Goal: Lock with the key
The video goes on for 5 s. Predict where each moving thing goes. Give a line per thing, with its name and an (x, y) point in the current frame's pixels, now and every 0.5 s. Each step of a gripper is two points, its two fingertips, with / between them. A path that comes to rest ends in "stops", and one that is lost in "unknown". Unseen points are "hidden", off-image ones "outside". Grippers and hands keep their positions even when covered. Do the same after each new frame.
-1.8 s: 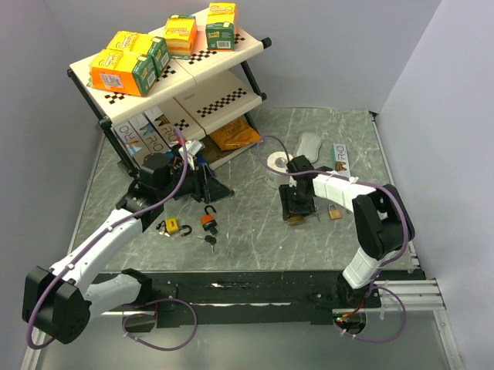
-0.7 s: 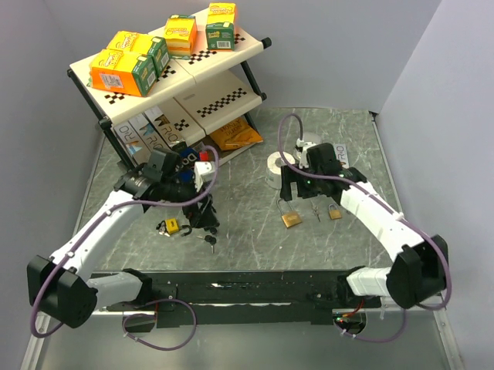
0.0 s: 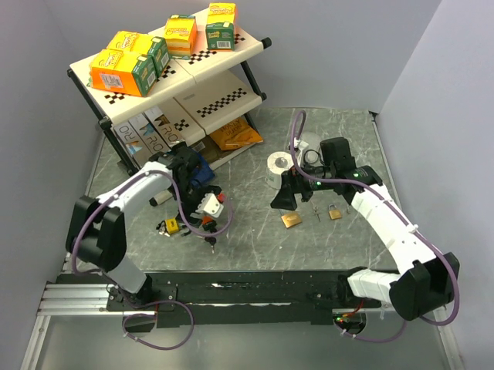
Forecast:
orange padlock: (208, 219) (208, 219) hidden hidden hidden hidden hidden hidden (248, 208) (258, 211) (258, 220)
orange padlock's black keys: (211, 238) (211, 238) (211, 240) hidden hidden hidden hidden (260, 216) (264, 216) (279, 221) (278, 229)
robot's left gripper: (211, 207)/(199, 227) (214, 211)/(201, 227) (214, 220)/(205, 230) (227, 222)/(221, 232) (245, 213)/(241, 226) (245, 208)/(244, 221) (246, 206)/(245, 220) (247, 203)/(247, 217) (236, 191)/(238, 213) (233, 197)/(235, 218) (243, 213)/(243, 225)
robot's right gripper: (271, 204)/(284, 192) (270, 205)/(281, 195) (271, 205)/(281, 196) (273, 202)/(284, 196) (262, 198)/(270, 198) (249, 209)/(255, 210) (244, 212)/(249, 213) (244, 211)/(246, 212) (252, 208)/(254, 209) (268, 218)/(267, 213) (267, 227)/(266, 221)

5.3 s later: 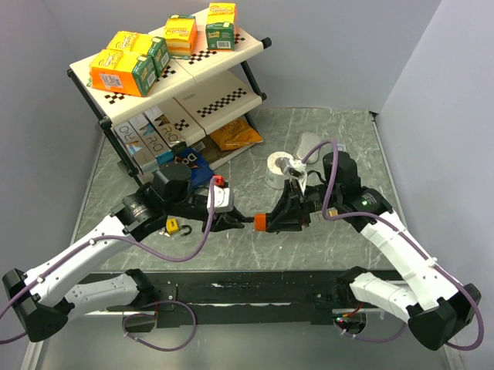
orange padlock: (259, 222) (259, 230) (257, 233) (254, 236) (247, 228) (246, 230) (240, 226) (233, 220) (230, 220) (230, 222) (234, 225)
orange padlock's black keys: (279, 230) (279, 239) (278, 241) (274, 244) (268, 229) (269, 234) (273, 235) (271, 226) (265, 221) (263, 217) (262, 216)
robot's left gripper: (245, 219)/(244, 225) (246, 232)/(246, 233) (247, 237)/(247, 238) (248, 242)/(248, 243) (236, 232)/(236, 233) (236, 233)/(236, 234) (234, 231)/(234, 232) (222, 224)/(222, 225) (222, 225)/(222, 226) (221, 226)/(221, 227) (223, 232)/(224, 233)
robot's right gripper: (267, 228)/(265, 222) (267, 236)/(265, 228) (262, 239)/(261, 231) (259, 244)/(258, 237) (270, 232)/(269, 218) (264, 237)/(263, 227) (265, 228)/(265, 228) (276, 224)/(276, 224) (262, 218)/(262, 218) (258, 212)/(263, 210) (258, 204)/(269, 189)

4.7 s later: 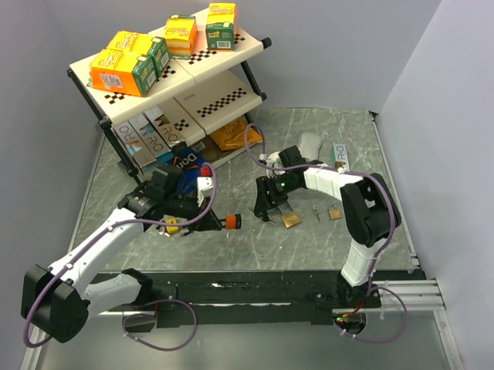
orange padlock: (230, 222) (236, 226) (237, 230) hidden (246, 221) (250, 217) (243, 216) (240, 214) stops
robot's left gripper: (221, 226)/(221, 227) (227, 231)/(227, 231) (230, 235)/(230, 235) (231, 233)/(231, 233) (224, 227)/(228, 229) (201, 197)/(212, 213) (184, 184)/(202, 204) (188, 195)/(203, 218) (185, 202)/(198, 226) (176, 206)/(187, 230) (168, 214)/(176, 238)
robot's right gripper: (255, 211)/(264, 209) (257, 212)/(266, 191) (244, 244)/(244, 217) (239, 236)/(238, 224) (246, 230)/(247, 218) (246, 220)/(252, 213) (235, 214)/(245, 211) (233, 215)/(244, 213) (229, 216)/(247, 214) (225, 200)/(244, 195) (237, 197)/(255, 187)

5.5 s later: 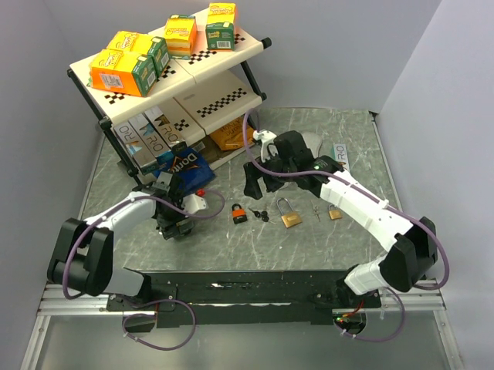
yellow padlock: hidden (178, 227) (207, 201) (239, 164) (251, 145) (251, 147) (252, 147) (252, 148) (251, 147) (252, 148) (258, 154)
yellow padlock's black keys: (162, 229) (163, 229) hidden (232, 184) (248, 167) (252, 170) (253, 169) hidden hidden hidden hidden
robot's left gripper: (166, 214)/(173, 235) (171, 220)/(175, 232) (198, 198)/(206, 208) (233, 168)/(243, 170) (247, 160)/(255, 153) (253, 162)/(259, 152) (253, 162)/(258, 151) (253, 164)/(258, 154) (252, 164)/(256, 153) (251, 163)/(255, 152) (239, 165)/(249, 153)
robot's right gripper: (245, 193)/(263, 181) (254, 190)/(273, 178) (272, 171)/(292, 161) (276, 164)/(296, 153) (265, 162)/(283, 152) (252, 165)/(270, 159) (249, 165)/(267, 159) (248, 165)/(265, 158) (245, 160)/(260, 155) (243, 160)/(251, 157) (252, 165)/(260, 161)

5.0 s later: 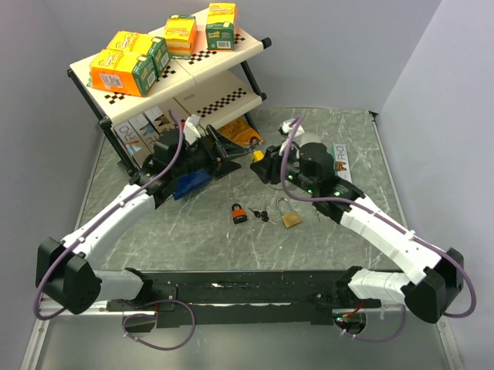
yellow padlock: (256, 151) (274, 178) (272, 207) (264, 218) (262, 220) (261, 221) (262, 222) (259, 216) (251, 205) (247, 202) (246, 210)
robot's left gripper: (240, 165)/(249, 152) (231, 186)/(239, 194) (234, 218)/(235, 221) (245, 231)/(247, 231) (249, 233)/(250, 234) (251, 233)/(251, 234) (251, 236)/(251, 236) (252, 228)/(252, 228) (241, 211)/(241, 211) (233, 205)/(233, 205) (232, 212)/(232, 212)
robot's right gripper: (251, 165)/(259, 161) (273, 186)/(278, 175) (275, 207)/(274, 200) (266, 213)/(265, 209) (263, 215)/(263, 211) (262, 216)/(261, 213) (262, 216)/(261, 212) (267, 216)/(266, 199) (276, 236)/(274, 206) (268, 240)/(268, 205) (279, 243)/(278, 210)

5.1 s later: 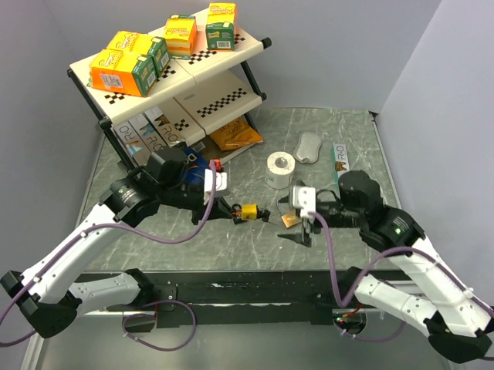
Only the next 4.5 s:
yellow padlock: (245, 211) (249, 212) (252, 212) (252, 216) (251, 221) (249, 225) (241, 227) (240, 227) stops
yellow padlock's black keys: (264, 214) (266, 214) (270, 214) hidden hidden hidden (258, 230) stops
robot's left gripper: (233, 214)/(233, 214) (236, 214)/(236, 214) (239, 214)/(239, 214) (242, 220)/(242, 220) (245, 225)/(245, 225) (244, 229)/(244, 229) (232, 230)/(232, 230) (232, 230)/(232, 230) (232, 229)/(232, 229) (230, 221)/(230, 221)
robot's right gripper: (277, 233)/(278, 202) (262, 230)/(261, 201) (257, 224)/(255, 208) (256, 225)/(255, 214) (252, 231)/(251, 220) (253, 234)/(252, 224) (262, 221)/(262, 201) (254, 230)/(252, 215) (253, 227)/(252, 222) (257, 216)/(257, 216)

